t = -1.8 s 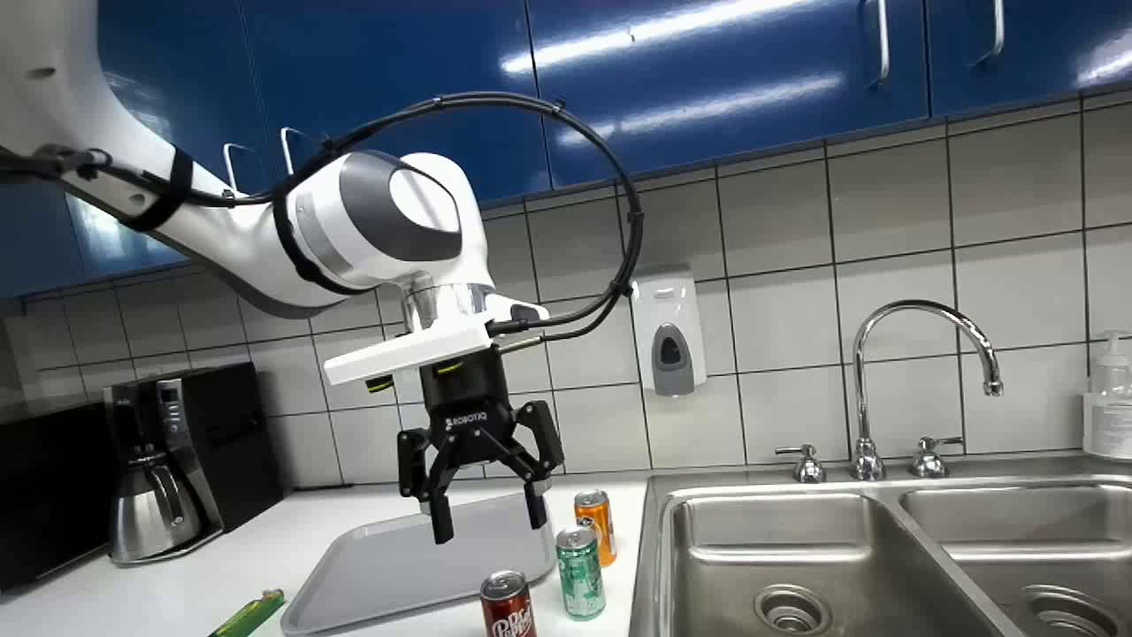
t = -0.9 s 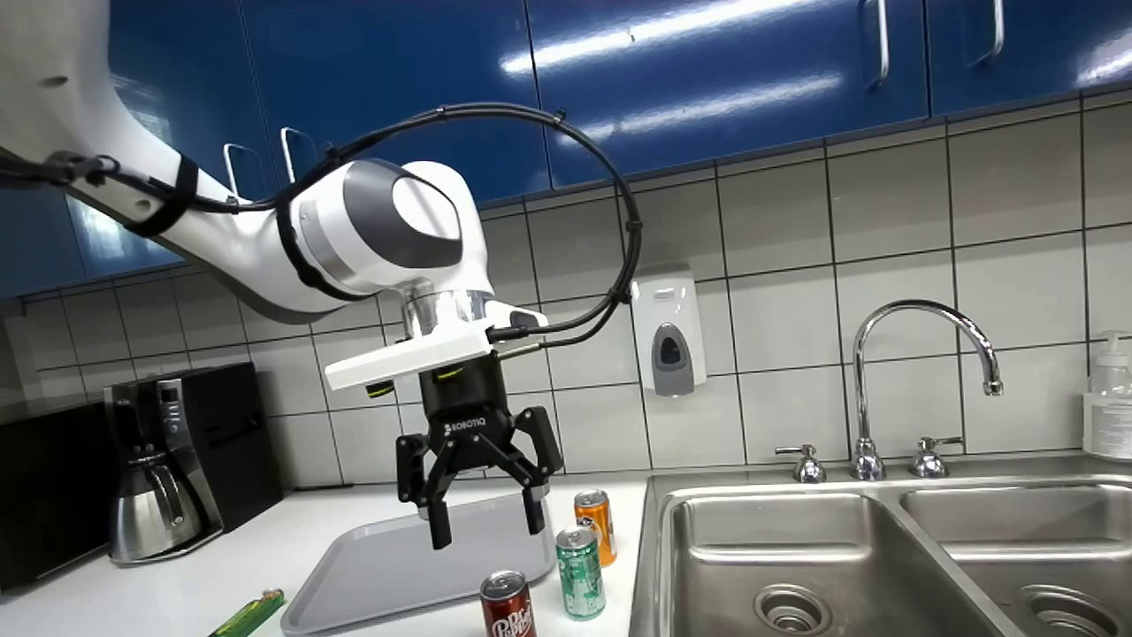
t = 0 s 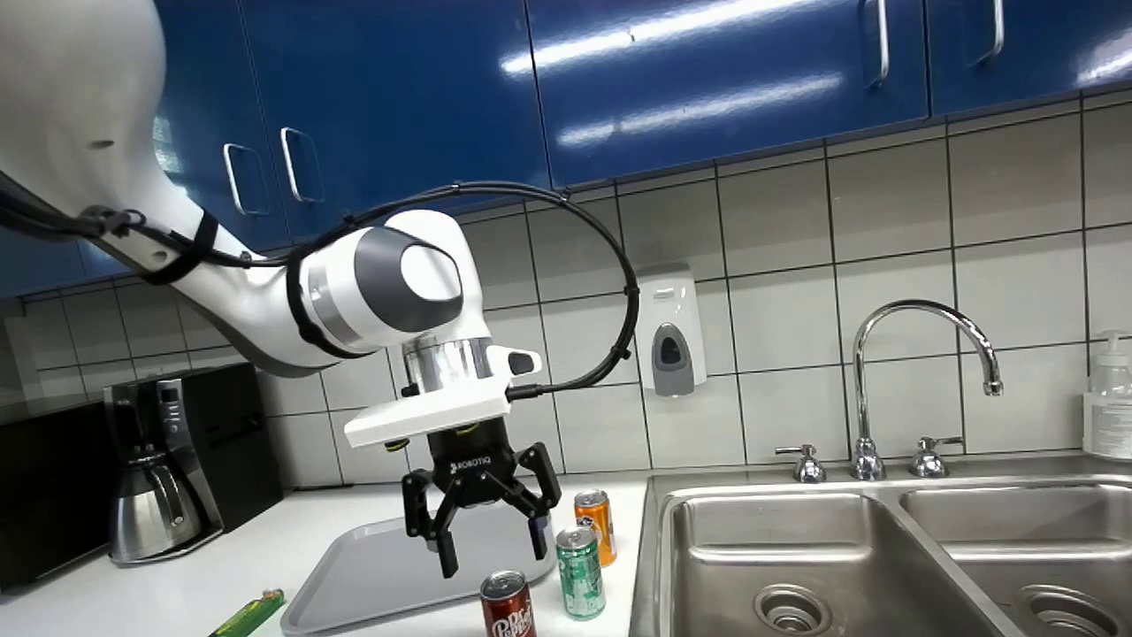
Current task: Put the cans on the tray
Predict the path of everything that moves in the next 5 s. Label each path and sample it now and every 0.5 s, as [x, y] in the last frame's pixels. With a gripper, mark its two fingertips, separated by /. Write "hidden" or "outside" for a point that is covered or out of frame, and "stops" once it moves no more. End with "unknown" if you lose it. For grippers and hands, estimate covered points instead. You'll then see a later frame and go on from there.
dark red Dr Pepper can: [509, 616] [509, 616] [509, 616] [509, 616] [509, 616] [509, 616] [509, 614] [510, 608] [511, 591] [501, 565] [476, 540]
gripper: [541, 556]/[456, 575] [536, 577]/[452, 595] [537, 592]/[455, 608] [541, 605]/[463, 622] [546, 610]/[472, 628] [547, 609]/[476, 628] [538, 616]/[490, 629] [538, 615]/[491, 628] [539, 589]/[492, 602] [530, 560]/[485, 573] [501, 532]/[459, 547]

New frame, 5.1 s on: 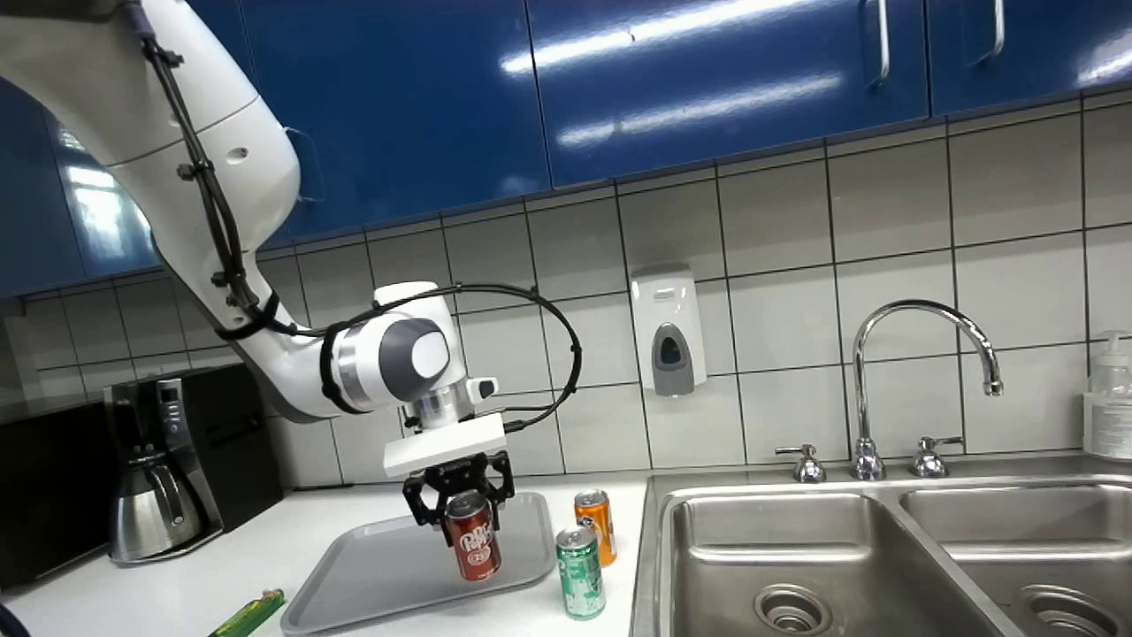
dark red Dr Pepper can: [472, 536] [431, 523] [396, 538] [384, 556] [379, 564] stops
gripper: [496, 529]/[454, 544] [454, 514]/[413, 531] [416, 527]/[375, 545] [406, 548]/[365, 565] [400, 558]/[360, 576] [404, 555]/[355, 577] [409, 542]/[352, 568] [407, 519]/[350, 544] [402, 495]/[344, 516] [433, 474]/[375, 492] [477, 456]/[420, 472]

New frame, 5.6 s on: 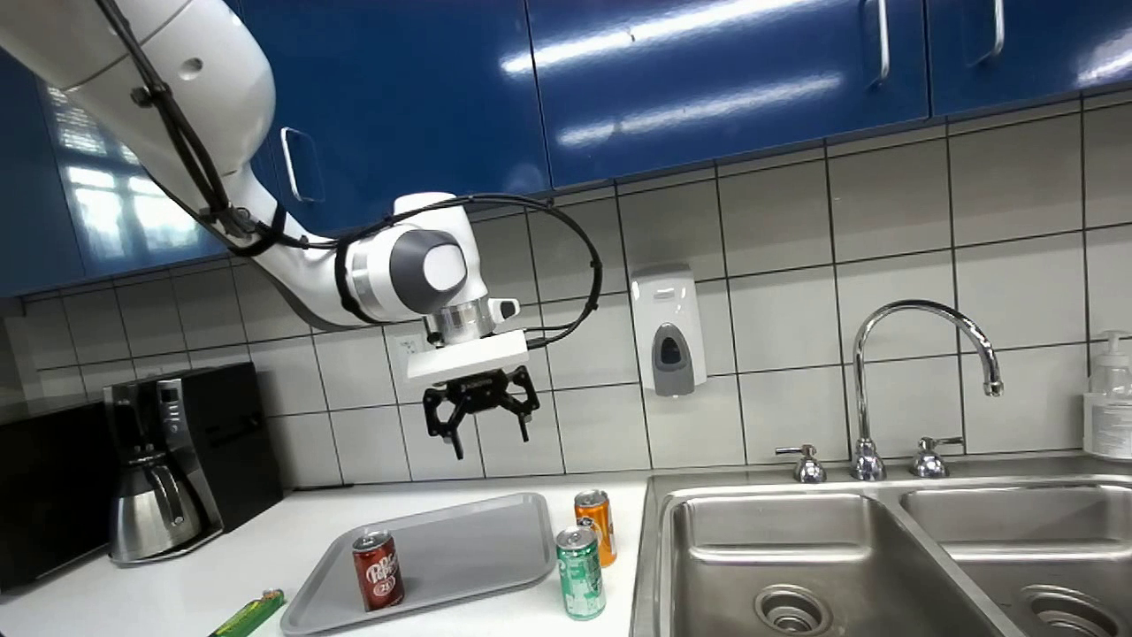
gripper: [524, 439]/[464, 457] [558, 445]/[495, 463] [579, 461]/[513, 478] [597, 473]/[531, 491] [600, 488]/[536, 506] [598, 506]/[535, 524] [598, 518]/[536, 537] [604, 534]/[544, 552] [610, 547]/[550, 564] [610, 554]/[551, 572] [609, 560]/[554, 577]

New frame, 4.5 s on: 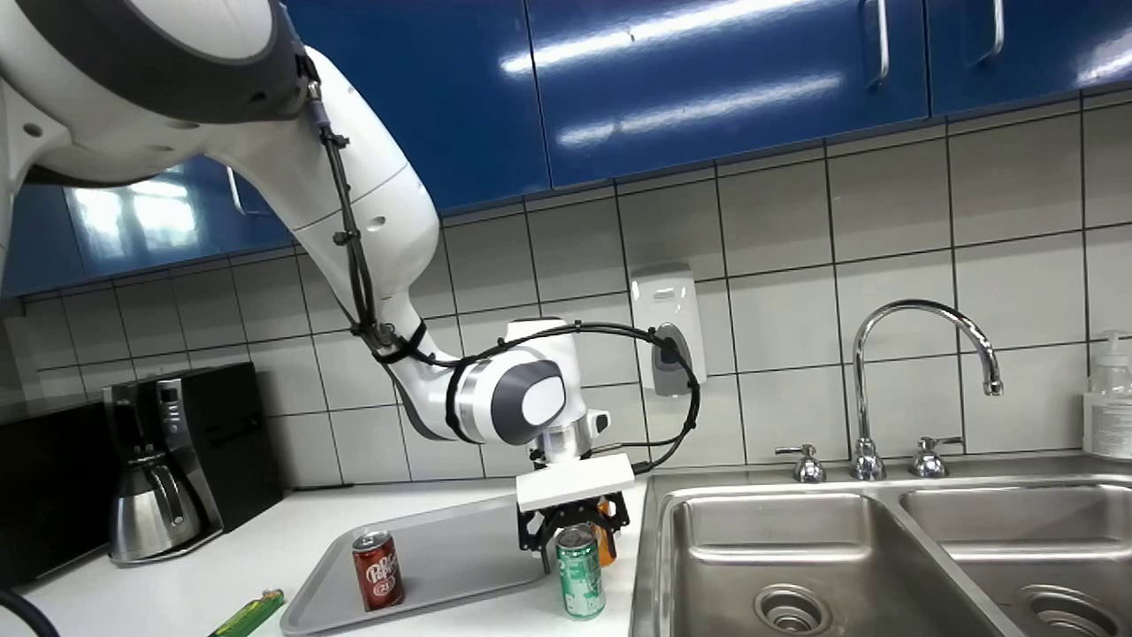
green soda can: [580, 572] [580, 572] [580, 569] [579, 566] [576, 549] [555, 534] [520, 530] [483, 531] [453, 531] [443, 537] [444, 543]
gripper: [610, 555]/[551, 572] [609, 561]/[555, 577] [602, 565]/[561, 577] [601, 563]/[560, 575] [599, 544]/[559, 557] [579, 524]/[540, 538] [540, 523]/[502, 538] [504, 522]/[466, 537] [474, 523]/[437, 538] [462, 529]/[424, 545] [463, 540]/[424, 557]

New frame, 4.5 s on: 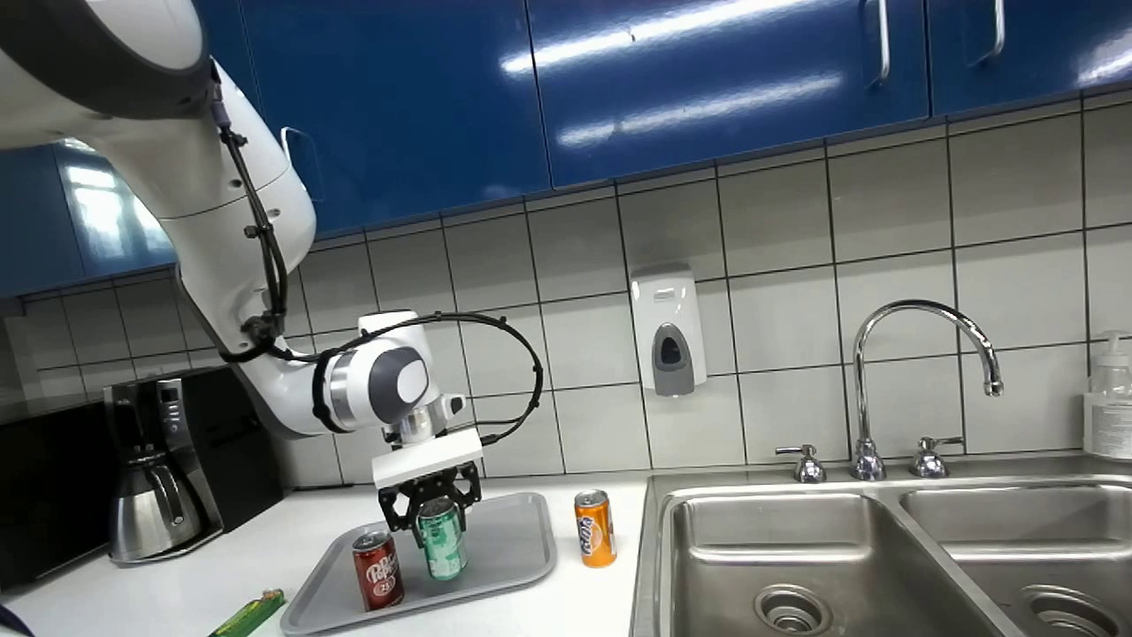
gripper: [462, 530]/[424, 546] [463, 541]/[424, 558] [464, 541]/[426, 558] [465, 542]/[428, 559] [474, 527]/[422, 551] [476, 515]/[424, 538] [479, 484]/[429, 507] [501, 462]/[449, 484] [549, 451]/[496, 471] [583, 452]/[529, 469] [601, 461]/[547, 477]

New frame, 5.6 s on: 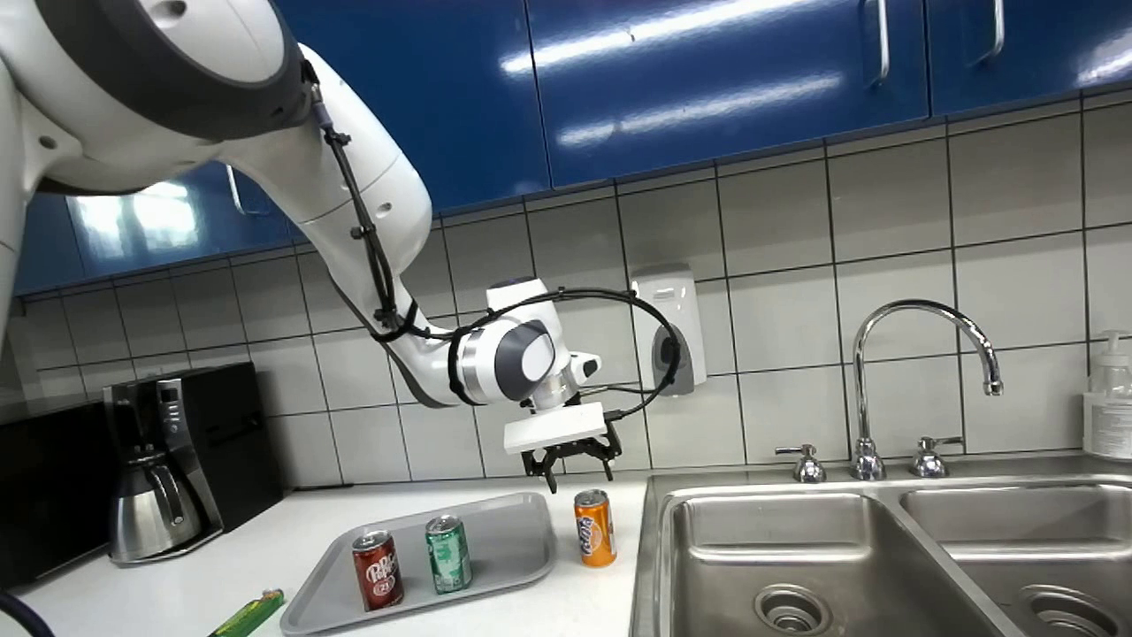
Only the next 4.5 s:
orange Fanta can: [594, 527] [594, 527] [594, 527] [595, 527] [596, 527] [596, 524] [588, 506] [568, 496] [543, 494] [520, 495]
gripper: [608, 478]/[557, 492] [618, 495]/[567, 509] [621, 512]/[570, 526] [616, 519]/[581, 529] [616, 519]/[583, 529] [616, 517]/[583, 526] [609, 496]/[576, 506] [590, 487]/[558, 497] [563, 485]/[531, 497] [538, 485]/[507, 497]

